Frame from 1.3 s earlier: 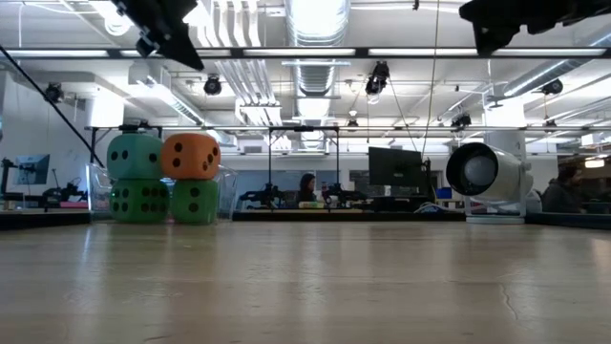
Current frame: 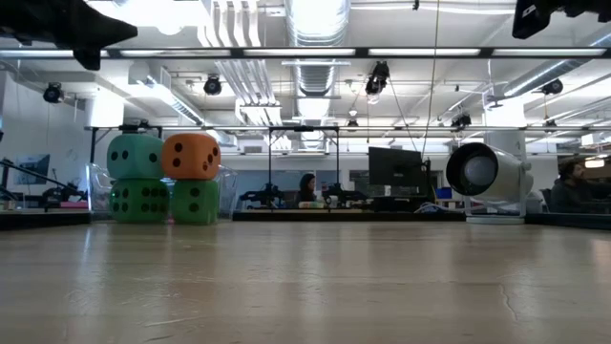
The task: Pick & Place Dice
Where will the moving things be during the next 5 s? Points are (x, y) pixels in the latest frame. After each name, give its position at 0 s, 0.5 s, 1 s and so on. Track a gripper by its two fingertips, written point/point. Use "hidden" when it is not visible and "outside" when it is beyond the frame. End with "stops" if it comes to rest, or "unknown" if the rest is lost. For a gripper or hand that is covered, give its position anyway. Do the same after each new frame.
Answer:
robot's left gripper: (138, 30)/(138, 30) (135, 27)/(135, 27) (146, 58)/(146, 58) (160, 93)/(160, 93) (166, 99)/(166, 99) stops
robot's right gripper: outside outside (518, 8)/(518, 8) (511, 37)/(511, 37) (510, 50)/(510, 50) stops

